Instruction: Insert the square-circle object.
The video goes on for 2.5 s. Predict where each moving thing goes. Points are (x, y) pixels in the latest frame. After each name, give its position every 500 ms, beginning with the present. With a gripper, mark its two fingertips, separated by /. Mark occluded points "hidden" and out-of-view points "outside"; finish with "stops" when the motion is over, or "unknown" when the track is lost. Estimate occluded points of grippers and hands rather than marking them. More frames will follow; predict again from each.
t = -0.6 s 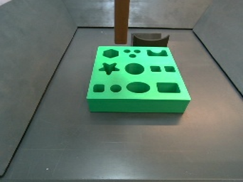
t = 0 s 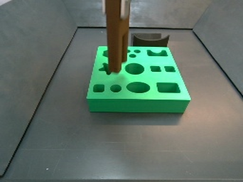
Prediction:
brown two-pronged square-circle peg: (117, 29) (116, 44) (116, 46) (114, 52) (112, 58) (110, 63)
robot gripper: (125, 18)/(105, 14) (119, 38)/(103, 32) (115, 40)/(106, 33) (110, 47)/(104, 40) (105, 54)/(103, 46) (101, 59)/(102, 51)

